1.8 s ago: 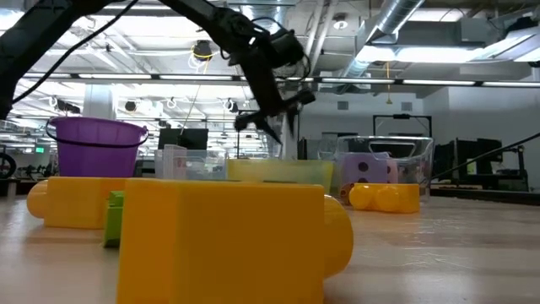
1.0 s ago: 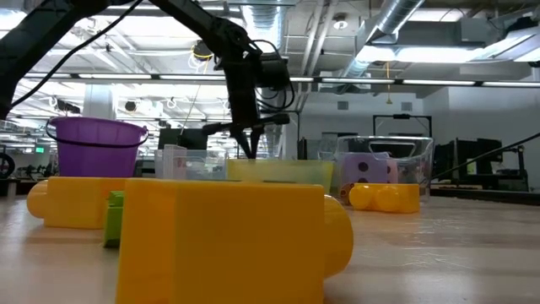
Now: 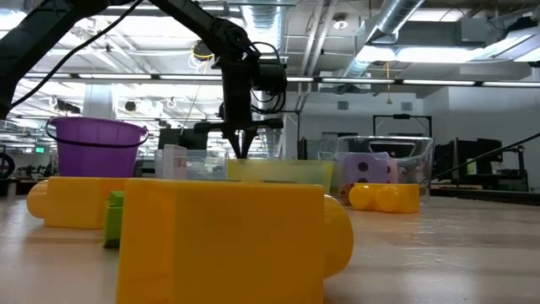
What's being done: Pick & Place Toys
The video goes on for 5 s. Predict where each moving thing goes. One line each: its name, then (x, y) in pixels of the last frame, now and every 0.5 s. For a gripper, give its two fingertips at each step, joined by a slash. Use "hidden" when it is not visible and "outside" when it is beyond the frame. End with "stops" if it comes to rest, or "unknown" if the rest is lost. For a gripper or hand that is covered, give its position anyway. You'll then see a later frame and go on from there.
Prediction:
robot's left gripper: (242, 166)/(242, 166) (241, 166)/(241, 166) (241, 166)/(241, 166) (253, 156)/(253, 156) (247, 164)/(247, 164) (243, 169)/(243, 169) (258, 158)/(258, 158) (267, 102)/(267, 102) (232, 38)/(232, 38) (213, 33)/(213, 33) (221, 16)/(221, 16)
robot's right gripper: outside outside outside outside outside outside outside outside (377, 54)/(378, 54) (408, 123)/(408, 123) (414, 152)/(414, 152)

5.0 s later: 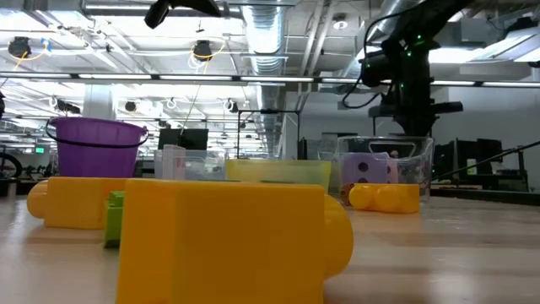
robot's left gripper: (221, 16)/(221, 16) (224, 12)/(224, 12) (225, 10)/(225, 10) (223, 13)/(223, 13) (221, 11)/(221, 11) outside outside outside (149, 74)/(36, 7) (152, 159)/(70, 159) (139, 194)/(62, 207)
robot's right gripper: (414, 152)/(414, 152) (407, 161)/(407, 161) (400, 160)/(400, 160) (399, 129)/(399, 129) (390, 47)/(390, 48) (395, 32)/(404, 45) (390, 21)/(405, 46) (389, 9)/(401, 36) stops

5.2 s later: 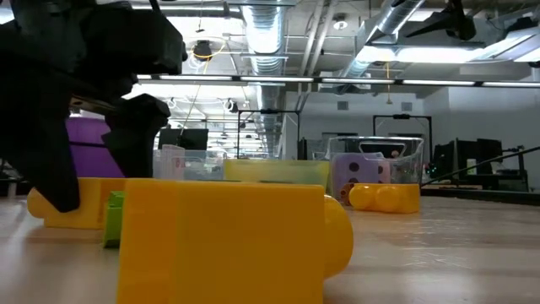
yellow toy block: (84, 203) (87, 203) (138, 144) (225, 84) (261, 68) (279, 86) (279, 126) (266, 158) (263, 162) hidden hidden
robot's left gripper: (144, 193)/(72, 203) (133, 196)/(76, 203) (171, 147)/(142, 139) (242, 78)/(242, 69) (256, 70)/(265, 66) (292, 74)/(299, 79) (280, 128)/(281, 132) (270, 162)/(270, 165) (266, 161)/(269, 162) (266, 162)/(269, 163) (260, 169)/(262, 169)
robot's right gripper: (391, 8)/(403, 36) (393, 11)/(405, 38) (393, 11)/(405, 38) (393, 11)/(405, 38) (394, 9)/(404, 37) outside/(387, 24) outside/(383, 22) outside/(381, 16) stops

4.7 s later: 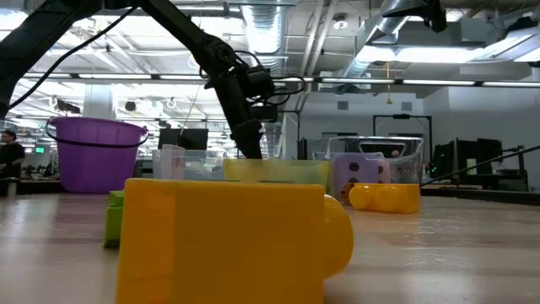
robot's left gripper: (259, 168)/(262, 169) (260, 169)/(262, 170) (262, 165)/(264, 169) (264, 145)/(267, 147) (273, 90)/(276, 89) (268, 81)/(266, 74) (245, 84)/(236, 67) (222, 125)/(209, 111) (211, 164)/(201, 161) (222, 168)/(218, 169) (219, 182)/(216, 184)

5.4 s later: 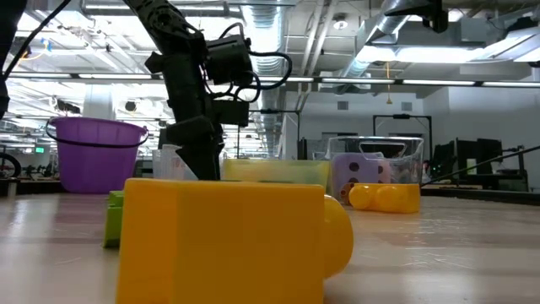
dark green toy block: hidden (218, 190) (209, 187) (222, 137) (252, 108) (252, 114) (249, 137) (241, 147) (238, 149) (238, 149) hidden
robot's left gripper: (218, 190)/(215, 192) (216, 191)/(216, 191) (205, 191)/(204, 191) (221, 136)/(222, 132) (252, 108)/(257, 102) (252, 116)/(259, 110) (249, 142)/(257, 136) (238, 152)/(246, 147) stops

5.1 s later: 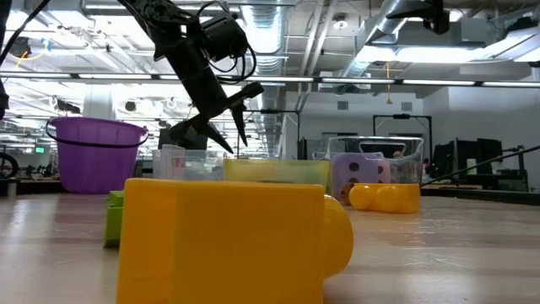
robot's left gripper: (234, 153)/(247, 146) (235, 153)/(247, 145) (274, 105)/(283, 96) (195, 119)/(201, 109) (192, 129)/(220, 122) (192, 166)/(228, 166) (197, 184)/(235, 184) (199, 197)/(236, 195) (197, 198)/(234, 195) (198, 200)/(230, 198) (210, 201)/(225, 200)
robot's right gripper: outside/(384, 17) outside/(384, 17) outside/(385, 16) outside/(388, 19) outside/(389, 21) outside/(393, 27) (394, 5)/(400, 35) (401, 10)/(407, 40) (401, 10)/(407, 40) (399, 8)/(405, 38) (395, 3)/(401, 34)

